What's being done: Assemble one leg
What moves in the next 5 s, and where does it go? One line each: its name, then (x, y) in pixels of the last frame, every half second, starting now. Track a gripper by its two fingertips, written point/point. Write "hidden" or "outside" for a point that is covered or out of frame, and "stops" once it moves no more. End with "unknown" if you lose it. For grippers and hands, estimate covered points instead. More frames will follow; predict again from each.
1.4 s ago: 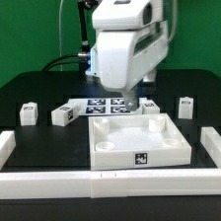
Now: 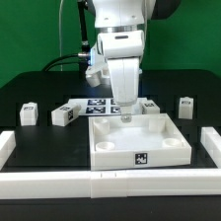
white square tabletop: (137, 141) (137, 141) (137, 141) (133, 142) (136, 144) (149, 147) (160, 148) stops
gripper: (126, 120)/(124, 110) (126, 132)/(124, 120) (125, 131)/(124, 121) (124, 127)/(124, 125) (124, 127)/(124, 126) (138, 131)/(138, 130) (152, 132)/(152, 131) (151, 136)/(150, 127) (152, 138)/(150, 125) (154, 125)/(154, 114) (152, 108)/(156, 100)

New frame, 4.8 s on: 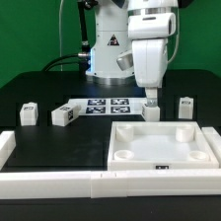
white table leg: (186, 108) (186, 108) (186, 108) (186, 108) (186, 108) (186, 108) (186, 108) (185, 108) (185, 108) (184, 108) (183, 98)
gripper: (154, 106)/(156, 98) (147, 109)/(160, 100) (143, 104)/(174, 99) (167, 99)/(198, 98) (164, 100)/(195, 99) (163, 98)/(193, 98) (172, 94)/(201, 95) (170, 103)/(199, 104) (174, 103)/(198, 104) (179, 103)/(192, 104) (178, 98)/(191, 98)

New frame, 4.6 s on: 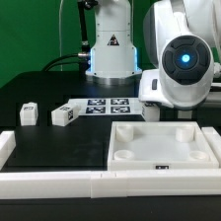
white table leg: (184, 108) (182, 96) (183, 87) (187, 83) (191, 82) (193, 90) (198, 94) (202, 108) (200, 128) (198, 132) (199, 134)
gripper: (179, 103)/(192, 104) (178, 91)/(191, 91) (178, 82)/(191, 82) (178, 83)/(192, 82) (184, 81)/(199, 79) (182, 89)/(198, 86) (187, 95)/(204, 92) (190, 109)/(208, 106) (187, 129)/(205, 126) (186, 134)/(204, 131) (187, 137)/(204, 135)

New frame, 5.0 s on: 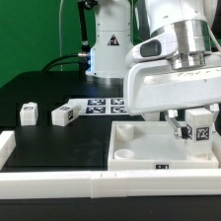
white square tabletop: (160, 148) (160, 148) (160, 148) (160, 148) (160, 148) (160, 148) (160, 148) (161, 148) (163, 149) (166, 148) (166, 149)
white table leg: (199, 134) (201, 134) (201, 134) (201, 134) (201, 134) (201, 134) (201, 134) (202, 134) (203, 134) (204, 133) (205, 134)
gripper: (187, 137)/(204, 135) (176, 139)/(214, 133) (177, 132)/(218, 126) (182, 116)/outside (186, 124)/outside (184, 126)/outside (179, 129)/outside (190, 128)/(217, 124) (193, 128)/(213, 125) (196, 125)/(214, 127) (205, 123)/(216, 127)

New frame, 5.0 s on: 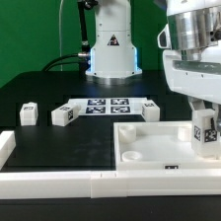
gripper: (205, 123)/(216, 127) (193, 123)/outside (197, 134)/outside (202, 136)/outside (203, 135)/outside (198, 134)/(217, 136) (201, 133)/(213, 138) (197, 131)/(219, 140) (193, 133)/outside (191, 136)/outside (197, 136)/outside

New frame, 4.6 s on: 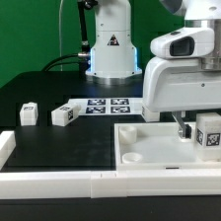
gripper: (190, 136)/outside (199, 135)/(219, 134) (201, 134)/(219, 136) (207, 133)/(219, 138) (207, 131)/outside (196, 131)/outside (190, 134)/outside (196, 135)/outside (198, 135)/(218, 135) (200, 133)/(217, 137) (202, 132)/(219, 138)

